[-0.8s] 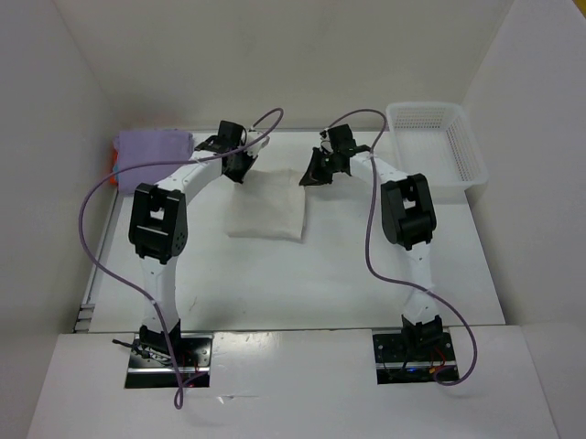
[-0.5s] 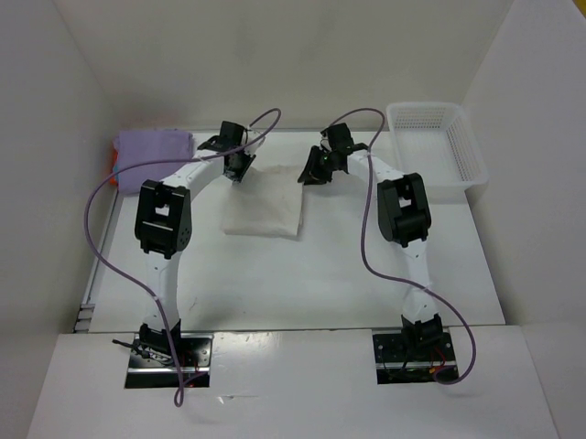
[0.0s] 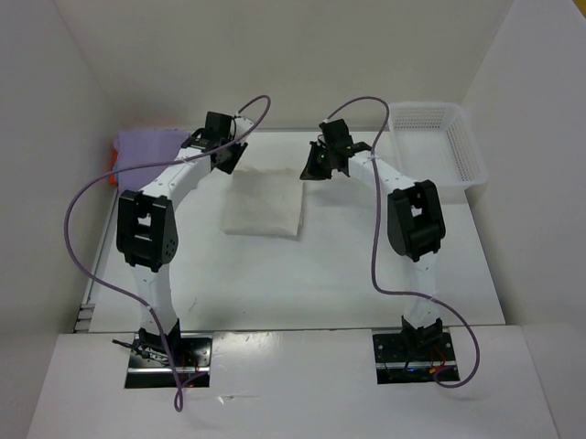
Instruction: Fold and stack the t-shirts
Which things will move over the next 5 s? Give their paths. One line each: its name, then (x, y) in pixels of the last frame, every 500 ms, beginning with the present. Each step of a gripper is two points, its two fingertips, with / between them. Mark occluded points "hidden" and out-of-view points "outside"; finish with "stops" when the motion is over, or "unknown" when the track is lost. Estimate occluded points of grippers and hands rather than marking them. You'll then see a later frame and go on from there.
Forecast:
folded white t-shirt: (264, 202) (264, 202) (264, 202) (264, 202) (265, 202) (267, 201) (266, 203) (253, 196) (221, 175) (194, 162) (174, 162)
left gripper: (226, 172)/(231, 174) (236, 188)/(241, 190) (230, 197)/(243, 200) (227, 205)/(246, 208) (226, 207)/(249, 209) (228, 204)/(252, 207) (233, 209)/(252, 212) (230, 196)/(235, 197) (203, 170)/(207, 171) (177, 157)/(181, 158) (152, 162)/(156, 162)
right gripper: (300, 178)/(304, 180) (294, 190)/(298, 191) (299, 188)/(303, 189) (303, 193)/(307, 194) (304, 203)/(308, 204) (302, 210)/(306, 211) (300, 208)/(303, 210) (304, 218)/(306, 219) (313, 218)/(316, 219) (319, 219)/(322, 220) (322, 221)/(324, 222)

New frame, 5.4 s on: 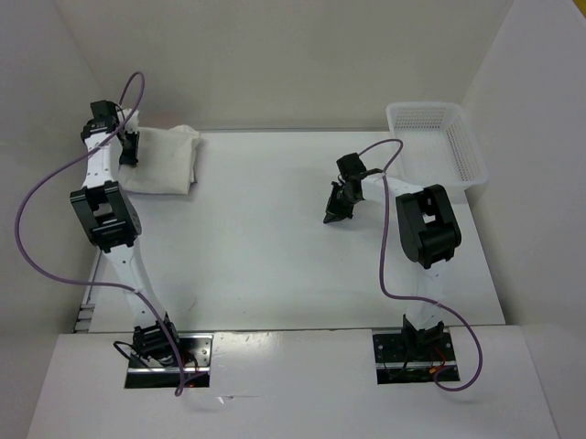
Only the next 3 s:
left gripper: (132, 166)/(136, 166) (122, 156)/(131, 157) (113, 147)/(127, 149) (236, 211)/(247, 212) (265, 245)/(276, 249) (268, 252)/(278, 256) (268, 257)/(278, 261)
right gripper: (323, 222)/(326, 223) (325, 216)/(335, 220) (327, 211)/(345, 218) (334, 212)/(363, 221) (345, 225)/(372, 236) stops

